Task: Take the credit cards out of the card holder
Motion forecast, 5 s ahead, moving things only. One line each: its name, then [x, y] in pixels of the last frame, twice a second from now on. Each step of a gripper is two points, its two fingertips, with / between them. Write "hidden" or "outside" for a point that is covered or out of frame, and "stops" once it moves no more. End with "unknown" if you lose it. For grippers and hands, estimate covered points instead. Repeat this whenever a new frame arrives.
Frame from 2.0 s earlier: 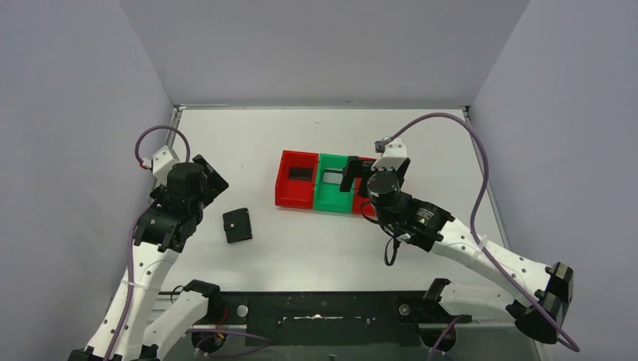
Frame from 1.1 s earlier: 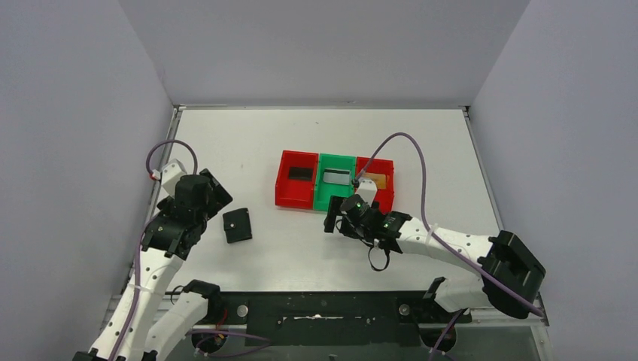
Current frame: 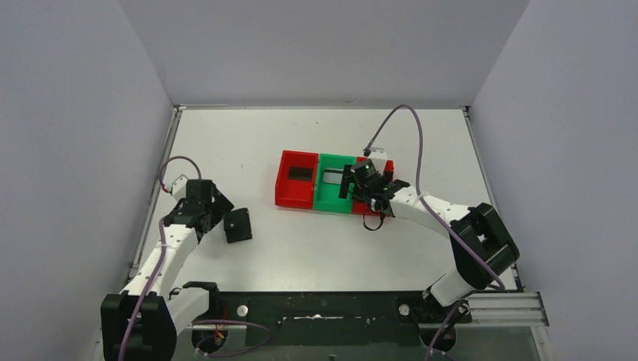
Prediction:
black card holder: [237, 225] [237, 225] [237, 225] [280, 234] [294, 242] [298, 244] [299, 245] [302, 246] [310, 250] stops
left gripper: [212, 185]/[233, 207] [221, 198]/[237, 217] [226, 200]/[241, 219] [262, 211]/[275, 233] [267, 206]/[286, 228] [273, 206]/[292, 231] [278, 209]/[296, 235] [282, 206]/[299, 232] [293, 219]/[308, 246] [289, 229]/[312, 256] [291, 221]/[311, 249]
right gripper: [347, 166]/[342, 197] [352, 153]/[348, 184] [352, 148]/[349, 180] [367, 167]/[357, 200] [359, 189]/[345, 222] [345, 214]/[329, 246] [335, 225]/[318, 257] [332, 224]/[315, 254] [340, 219]/[321, 246] [353, 206]/[328, 231] [347, 215]/[325, 243]

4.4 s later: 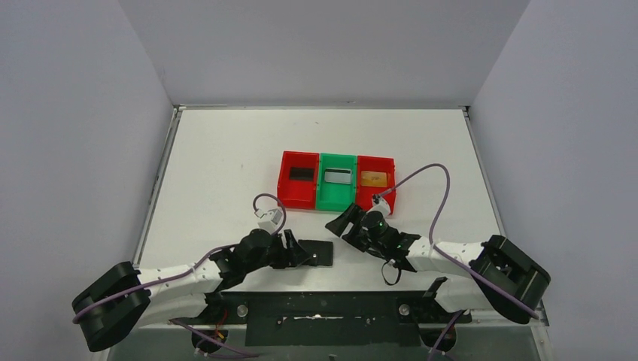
left gripper: [288, 230]/[312, 257] [291, 223]/[311, 250] [294, 215]/[310, 243] [296, 217]/[312, 246] [298, 227]/[316, 254] [300, 230]/[318, 257] [303, 229]/[319, 255] [300, 231]/[316, 257] stops
right gripper: [354, 204]/[328, 229] [348, 214]/[326, 241] [341, 223]/[323, 252] [340, 217]/[323, 247] [343, 199]/[325, 229] [343, 200]/[327, 231] [341, 216]/[330, 247] [331, 218]/[319, 249] [326, 221]/[315, 252] [318, 225]/[307, 255] [321, 223]/[310, 254]

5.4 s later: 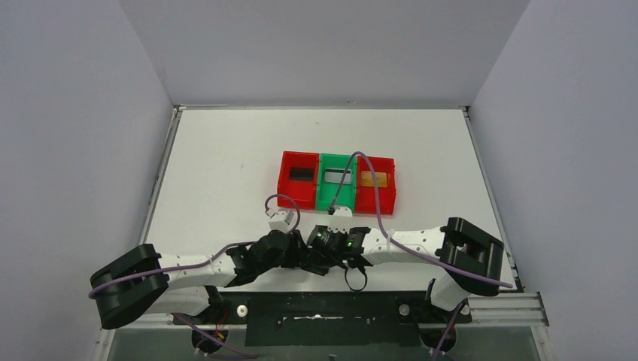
left gripper: [297, 230]/[310, 256] [297, 232]/[311, 253] [292, 234]/[307, 253] [285, 234]/[301, 257] [288, 233]/[303, 258] stops
right gripper: [317, 226]/[306, 256] [331, 226]/[320, 256] [335, 221]/[325, 251] [323, 217]/[313, 247] [313, 226]/[302, 256] [307, 228]/[297, 258] [327, 227]/[318, 255] [335, 219]/[324, 248] [320, 231]/[315, 258] [309, 241]/[308, 266] [308, 240]/[305, 264]

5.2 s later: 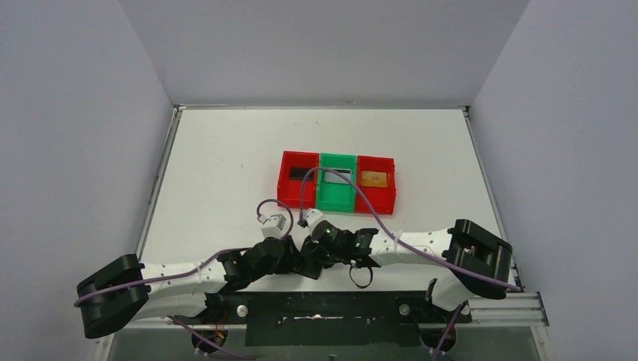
black card holder: [312, 259] [312, 259] [312, 259] [313, 259] [313, 259] [313, 259] [313, 259] [313, 259] [313, 259] [315, 256] [322, 247]
left gripper: [290, 236]/[304, 261] [289, 237]/[303, 260] [293, 235]/[307, 257] [282, 229]/[301, 253] [271, 221]/[290, 246] [268, 217]/[287, 243] [269, 217]/[288, 244] [268, 216]/[288, 244] [269, 217]/[288, 245] [272, 218]/[290, 247] [276, 216]/[293, 246]
right gripper: [308, 239]/[304, 262] [315, 237]/[311, 261] [312, 245]/[308, 266] [336, 231]/[324, 261] [346, 218]/[327, 249] [341, 218]/[322, 248] [331, 225]/[314, 255] [325, 234]/[315, 260] [324, 240]/[318, 262] [326, 243]/[322, 259] [334, 238]/[330, 253]

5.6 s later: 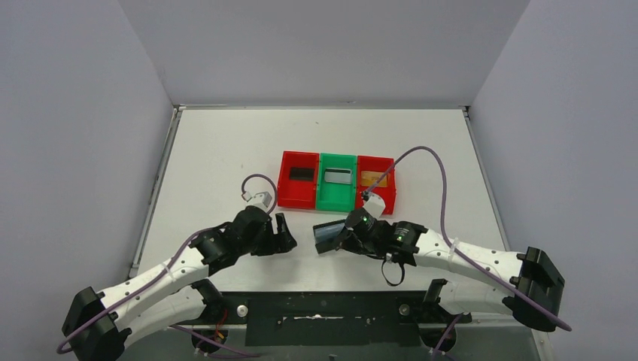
black card holder: [331, 236] [327, 243] [322, 250] [320, 254] stops
left gripper: [280, 213]/[296, 244] [277, 212]/[295, 241] [273, 210]/[293, 238] [275, 210]/[295, 238] [285, 215]/[304, 246] [284, 216]/[302, 246] [267, 212]/[291, 238] [267, 212]/[290, 239] [267, 213]/[289, 241] [270, 214]/[291, 243] [272, 213]/[292, 242]
right gripper: [344, 233]/[340, 245] [345, 233]/[341, 243] [346, 232]/[343, 242] [349, 232]/[346, 241] [354, 225]/[350, 242] [339, 207]/[332, 242] [299, 221]/[304, 254] [305, 227]/[307, 251] [311, 233]/[311, 248] [322, 234]/[324, 246] [335, 227]/[334, 244]

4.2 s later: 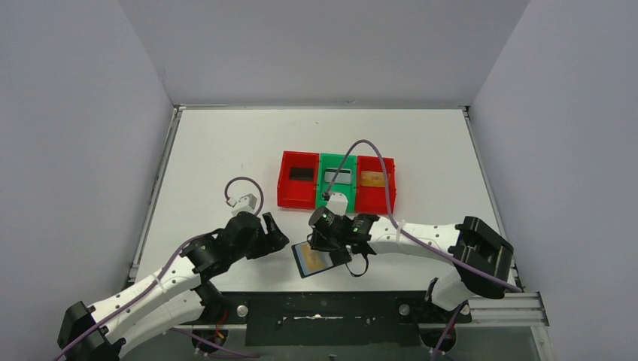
left gripper: [267, 213]/[289, 241] [272, 214]/[292, 244] [273, 212]/[293, 241] [273, 209]/[293, 237] [271, 197]/[290, 227] [275, 195]/[293, 227] [283, 201]/[299, 233] [287, 208]/[300, 239] [285, 219]/[300, 252] stops
right gripper: [313, 235]/[312, 247] [330, 232]/[334, 245] [339, 223]/[333, 243] [348, 214]/[333, 242] [340, 215]/[321, 244] [330, 219]/[310, 247] [326, 220]/[306, 249] [327, 220]/[307, 249] [329, 224]/[309, 253] [331, 228]/[311, 254] [336, 230]/[314, 255]

